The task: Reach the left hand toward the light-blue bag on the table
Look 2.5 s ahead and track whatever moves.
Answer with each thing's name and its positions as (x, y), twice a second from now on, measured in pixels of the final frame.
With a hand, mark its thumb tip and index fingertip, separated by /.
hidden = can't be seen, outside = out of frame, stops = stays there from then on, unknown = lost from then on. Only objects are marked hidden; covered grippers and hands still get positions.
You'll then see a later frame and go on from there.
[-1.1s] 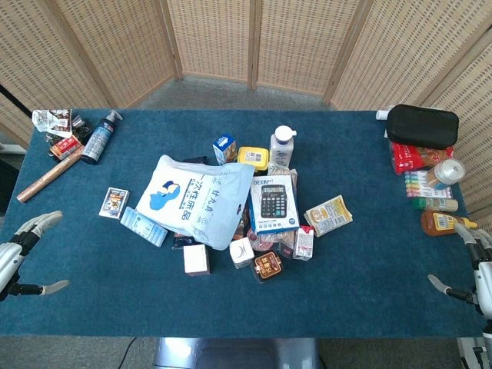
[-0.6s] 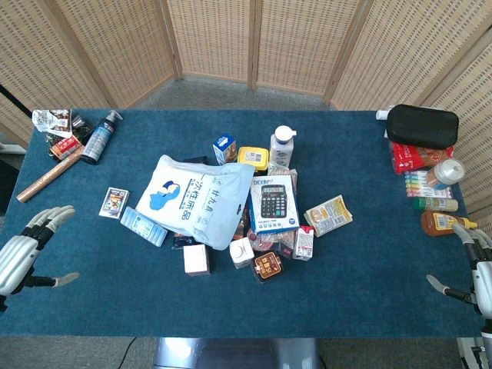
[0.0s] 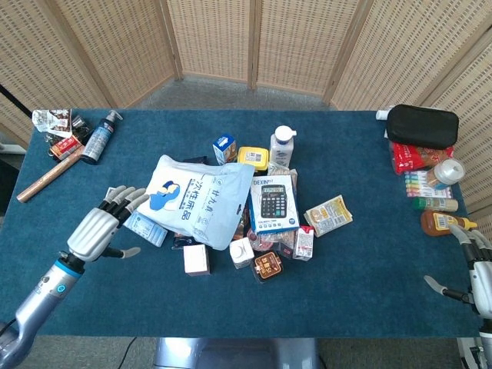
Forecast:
light-blue plastic bag: (198, 200) (198, 200) (198, 200) (199, 199) (201, 195) (203, 189)
left hand: (140, 250)/(149, 196) (167, 244)/(186, 198) (186, 240)/(209, 200) (194, 236)/(219, 199) (198, 226)/(214, 203) (187, 221)/(201, 198)

